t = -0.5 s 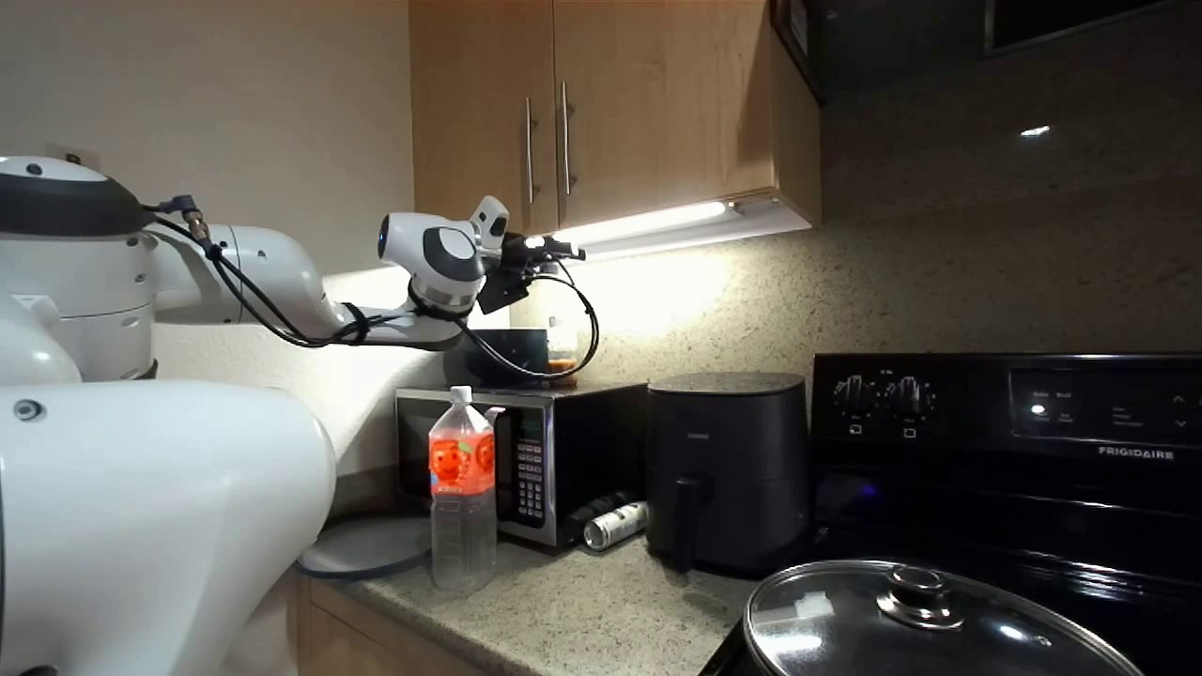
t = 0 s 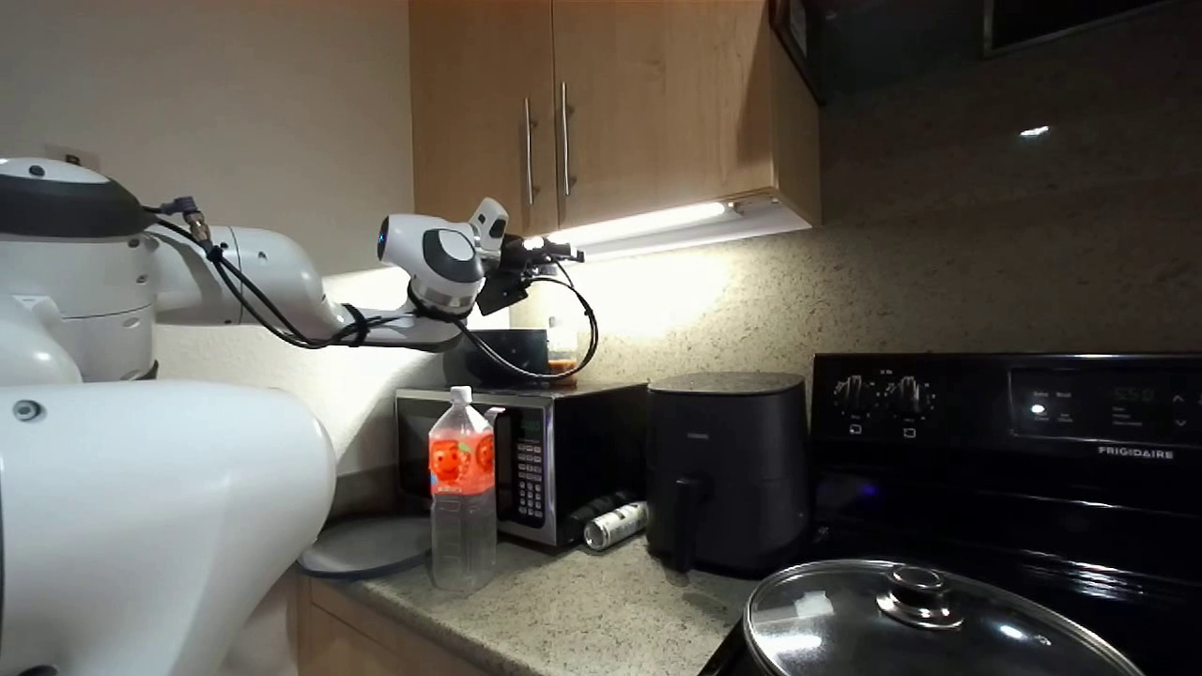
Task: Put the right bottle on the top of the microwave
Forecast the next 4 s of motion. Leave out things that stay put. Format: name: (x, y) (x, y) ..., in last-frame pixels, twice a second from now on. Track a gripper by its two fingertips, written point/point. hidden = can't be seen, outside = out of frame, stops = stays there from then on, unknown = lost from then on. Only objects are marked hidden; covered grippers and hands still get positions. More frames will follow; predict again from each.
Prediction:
gripper: (584, 257)/(559, 270) (594, 244)/(569, 257) (607, 238)/(582, 250) (610, 237)/(584, 249) (608, 243)/(583, 254) (598, 277)/(577, 285) (599, 278)/(579, 286) (583, 286)/(566, 295) (572, 282)/(558, 294)

